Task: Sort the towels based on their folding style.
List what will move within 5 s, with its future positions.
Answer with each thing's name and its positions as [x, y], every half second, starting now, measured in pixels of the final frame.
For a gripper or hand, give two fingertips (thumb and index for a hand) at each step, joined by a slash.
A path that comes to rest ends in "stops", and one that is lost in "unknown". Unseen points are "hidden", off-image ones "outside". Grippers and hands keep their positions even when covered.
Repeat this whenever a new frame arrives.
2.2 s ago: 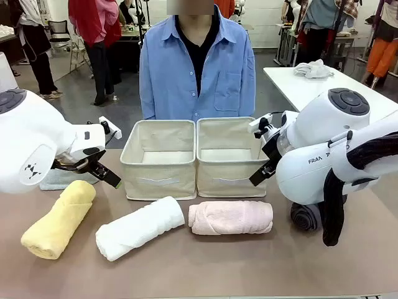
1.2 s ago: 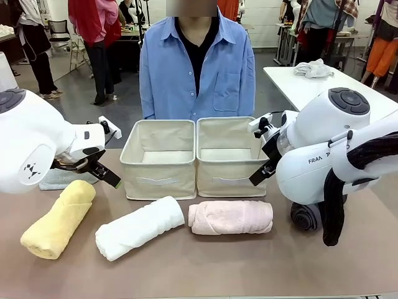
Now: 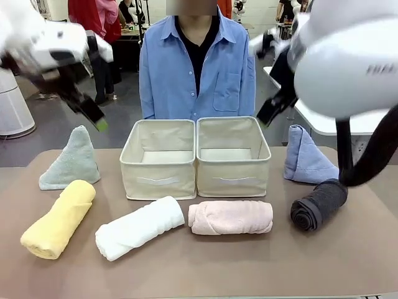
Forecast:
pink rolled towel: [231, 217] [231, 217] [231, 217] [231, 217] [231, 217] [231, 217] [231, 217] [231, 217] [231, 217] [231, 217] [229, 190]
hand on the right: outside outside outside outside outside outside outside [220, 86]/[221, 91] [220, 129]/[219, 138] [221, 183]/[217, 197] [219, 186]/[213, 201]
robot's left gripper: [101, 125]/[80, 108] [72, 86]/[51, 65] [72, 88]/[51, 67] [57, 74]/[57, 64] outside/[11, 66] outside outside stops
robot's right gripper: [289, 102]/[264, 122] [307, 49]/[276, 75] [302, 56]/[273, 82] [323, 77]/[309, 84] [374, 79]/[381, 69] outside stops

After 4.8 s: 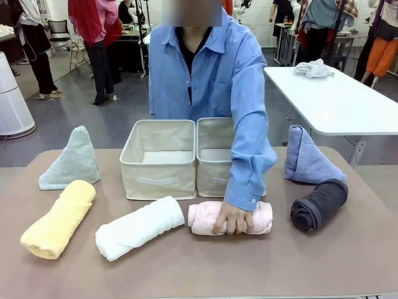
pink rolled towel: [231, 217] [228, 150] [228, 118] [228, 141] [227, 147] stops
green triangular folded towel: [73, 163] [73, 163] [73, 163] [73, 163] [73, 163] [73, 163] [73, 163] [73, 163] [73, 163] [65, 156] [41, 122]
hand on the left: outside outside outside [203, 114]/[207, 115] [203, 116]/[207, 117] [201, 107]/[198, 109] [184, 91]/[181, 94] [183, 92]/[182, 95] [189, 92]/[187, 96] [198, 88]/[197, 92] [157, 91]/[155, 97]
hand on the right: [221, 216]/[215, 233] [215, 141]/[209, 153] [223, 112]/[217, 123] [227, 132]/[226, 151] [221, 144]/[218, 158] [211, 120]/[210, 131] outside outside outside outside outside
robot's left gripper: outside outside outside [20, 124]/[42, 115] [53, 132]/[69, 118] [68, 144]/[83, 129] [76, 150]/[87, 140] [77, 149]/[84, 143] [79, 149]/[82, 146] [70, 136]/[73, 134] [45, 94]/[49, 91]

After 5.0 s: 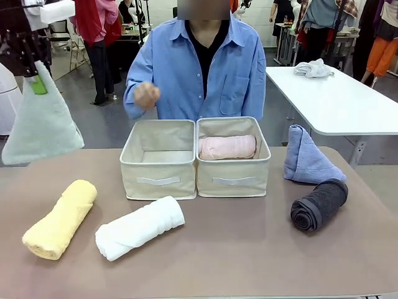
yellow rolled towel: [61, 221] [61, 221] [60, 219] [102, 133] [181, 104] [232, 134] [229, 149] [229, 156] stops
green triangular folded towel: [41, 122] [5, 127] hidden hidden hidden [17, 135] [19, 137] [20, 137] [33, 133] [66, 124] [85, 122]
hand on the left: [157, 91]/[155, 97] [98, 185]/[65, 192] [82, 208]/[51, 211] [118, 132]/[99, 154] [175, 99]/[177, 113] [230, 120]/[234, 140] [233, 139]/[237, 155] [239, 148]/[243, 160] [237, 135]/[239, 148] [219, 102]/[217, 114] [182, 85]/[177, 91]
robot's left gripper: [45, 94]/[49, 91] outside outside outside outside [11, 102]/[16, 99] [19, 106]/[23, 102] [19, 106]/[24, 102] [28, 107]/[32, 104] [69, 95]/[73, 92] [99, 95]/[102, 92]

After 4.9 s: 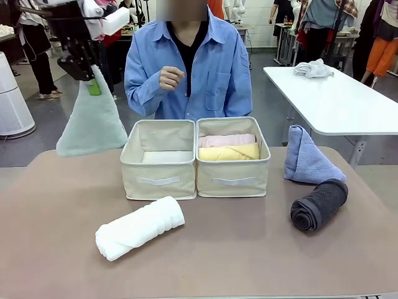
white rolled towel: [140, 228] [140, 228] [140, 228] [142, 218] [150, 169] [167, 102] [208, 106] [243, 124] [242, 143] [236, 156] [232, 162]
green triangular folded towel: [92, 120] [59, 131] [26, 143] [0, 152] [0, 150] [0, 149] [56, 125] [98, 108] [99, 108] [136, 110] [148, 113]
hand on the left: [184, 75]/[179, 79] [172, 126]/[169, 137] [161, 177]/[160, 194] [151, 208]/[152, 230] [151, 155]/[151, 177] [163, 90]/[165, 99] [206, 96]/[209, 101] [243, 115]/[246, 120] [238, 137]/[245, 149] [234, 150]/[239, 160] [242, 154]/[238, 163]
hand on the right: outside outside outside outside outside [217, 116]/[221, 118] outside outside [228, 113]/[233, 116] stops
robot's left gripper: [96, 94]/[99, 91] [100, 96]/[103, 94] [1, 111]/[7, 109] outside outside outside [94, 85]/[98, 83] [107, 83]/[111, 81] [110, 84]/[113, 81] [147, 86]/[150, 83] [156, 91]/[159, 89]

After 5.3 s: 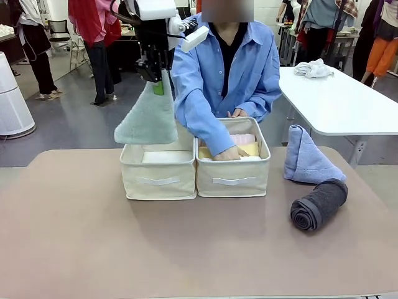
green triangular folded towel: [150, 115] [161, 131] [163, 145] [166, 152] [168, 156] [170, 157] stops
hand on the left: [248, 155]/[239, 164] [247, 159]/[236, 167] [247, 159]/[232, 166] [249, 159]/[233, 166] [253, 158]/[240, 165] [250, 156]/[238, 165] [244, 155]/[233, 164] [233, 140]/[227, 147] [195, 90]/[191, 92] [185, 89]/[181, 92] [187, 88]/[183, 91]
hand on the right: [228, 113]/[233, 116] [223, 111]/[230, 117] [221, 111]/[229, 118] [222, 112]/[229, 118] [222, 112]/[229, 118] [221, 112]/[228, 118] [219, 113]/[226, 118] [221, 112]/[228, 116] outside outside outside
robot's left gripper: [160, 94]/[163, 91] [172, 110]/[174, 108] [173, 125]/[175, 123] [174, 137]/[175, 134] [173, 145]/[177, 139] [172, 146]/[181, 133] [171, 145]/[181, 131] [134, 118]/[147, 102] [70, 142]/[87, 124] [70, 141]/[87, 123] [60, 126]/[77, 108]

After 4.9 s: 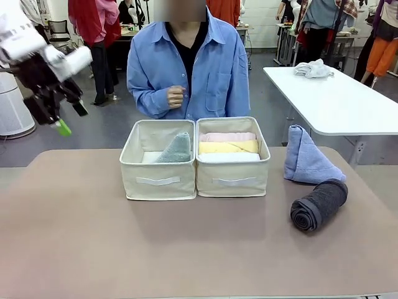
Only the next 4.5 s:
dark gray rolled towel: [319, 205] [319, 205] [319, 205] [319, 205] [319, 205] [319, 205] [313, 195] [283, 145] [252, 96] [229, 135]
hand on the left: [185, 89]/[181, 92] [193, 85]/[190, 88] [197, 86]/[193, 89] [196, 87]/[192, 90] [195, 87]/[192, 89] [195, 88]/[192, 90] [198, 89]/[196, 92] [197, 88]/[195, 91] [197, 87]/[193, 89] [194, 86]/[190, 89]
hand on the right: outside outside outside [215, 90]/[218, 91] [241, 89]/[250, 87] [296, 156]/[309, 173] [305, 180]/[320, 204] [281, 131]/[285, 147] [256, 81]/[251, 91] [233, 125]/[228, 136]
robot's left gripper: [68, 135]/[84, 117] outside/[3, 76] outside outside outside stops
robot's right gripper: outside outside outside outside [397, 71]/outside [368, 94]/[368, 103] outside outside outside [373, 119]/[377, 131]

